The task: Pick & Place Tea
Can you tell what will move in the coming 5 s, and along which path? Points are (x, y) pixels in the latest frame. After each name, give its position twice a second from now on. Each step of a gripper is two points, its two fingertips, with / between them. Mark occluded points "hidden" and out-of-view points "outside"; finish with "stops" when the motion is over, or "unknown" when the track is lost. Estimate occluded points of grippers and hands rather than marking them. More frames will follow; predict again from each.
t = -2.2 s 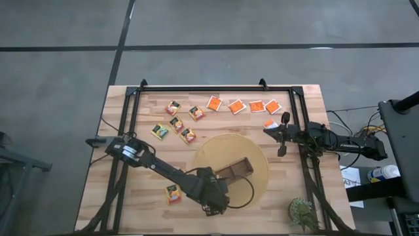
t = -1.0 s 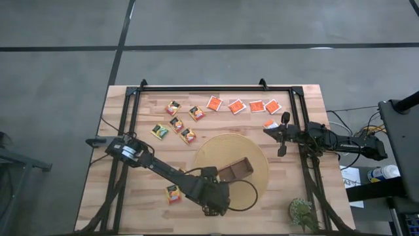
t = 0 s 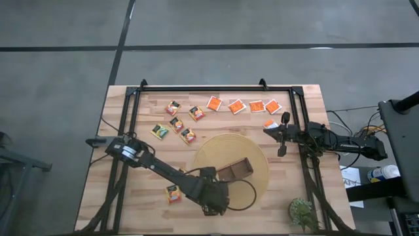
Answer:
robot's left gripper: (216, 189)/(216, 189) (218, 189)/(218, 189) (215, 186)/(215, 186) (214, 186)/(214, 186) (213, 186)/(213, 186) (213, 188)/(213, 188) (214, 186)/(214, 186) (211, 188)/(211, 188) (211, 190)/(211, 190) (208, 185)/(208, 185) (197, 163)/(197, 163)

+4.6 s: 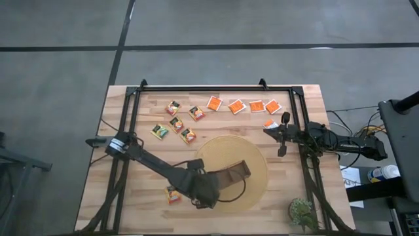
green tea packet: (160, 131) (160, 131) (160, 131) hidden hidden hidden hidden hidden (190, 133) (207, 150) (213, 164)
robot's left gripper: (206, 182)/(206, 182) (192, 156)/(192, 156) (179, 147)/(180, 149) (169, 137)/(177, 144) (161, 127)/(169, 132) (160, 131)/(168, 136) (162, 134)/(164, 135) (170, 133)/(170, 133) (186, 141)/(186, 141) (202, 157)/(202, 157) (208, 172)/(208, 172)

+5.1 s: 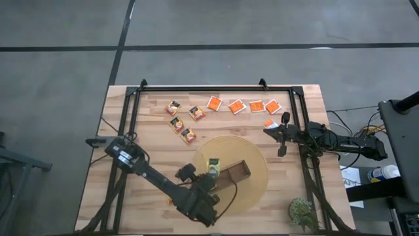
green tea packet: (213, 167) (213, 174) (208, 174) (205, 173) (208, 170) (216, 167) (224, 164) (227, 143) (213, 126) stops
robot's left gripper: (208, 174)/(208, 174) (209, 183)/(209, 183) (204, 181)/(204, 181) (199, 179)/(199, 179) (200, 177)/(200, 177) (208, 177)/(208, 177) (214, 162)/(214, 162) (219, 142)/(219, 142) (201, 125)/(201, 125) (203, 125)/(203, 125) (205, 125)/(205, 125)
robot's right gripper: (264, 131)/(264, 131) (264, 131)/(264, 131) (264, 131)/(264, 131) (264, 131)/(264, 131) (264, 131)/(264, 131) (266, 127)/(266, 127) (267, 124)/(267, 124) (256, 119)/(256, 119) (248, 116)/(248, 116) (233, 123)/(234, 115) (220, 123)/(223, 111)

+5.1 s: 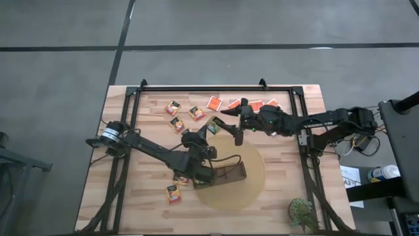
green tea packet: (214, 125) (214, 125) (214, 123) (220, 132) (226, 143) (221, 153) (214, 167) (208, 176) (205, 178) (203, 179) (200, 180)
robot's left gripper: (205, 126)/(205, 126) (205, 126)/(205, 126) (203, 124)/(205, 125) (205, 129)/(209, 135) (189, 134)/(196, 140) (169, 124)/(177, 129) stops
robot's right gripper: (218, 124)/(221, 112) (219, 120)/(219, 120) (220, 120)/(220, 120) (224, 119)/(224, 119) (233, 138)/(233, 138) (225, 149)/(225, 149) (217, 168)/(217, 168) (208, 173)/(208, 173) (205, 176)/(205, 176) (205, 178)/(205, 178) (203, 183)/(203, 183)

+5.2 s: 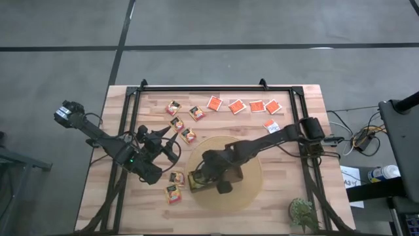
robot's right gripper: (206, 182)/(206, 182) (205, 181)/(205, 181) (206, 180)/(206, 180) (205, 177)/(205, 175) (210, 181)/(208, 175) (209, 180)/(208, 177) (208, 177)/(208, 177) (208, 177)/(208, 177) (206, 178)/(206, 178) (205, 173)/(205, 173) (205, 171)/(205, 171)

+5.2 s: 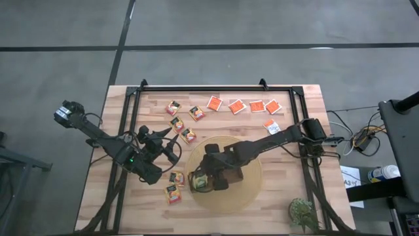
robot's right gripper: (206, 171)/(206, 171) (207, 173)/(206, 169) (209, 184)/(208, 183) (202, 188)/(202, 188) (202, 185)/(202, 185) (203, 185)/(203, 185) (199, 187)/(199, 187) (200, 184)/(200, 184) (206, 186)/(206, 186) (203, 188)/(203, 188) (200, 190)/(200, 190)

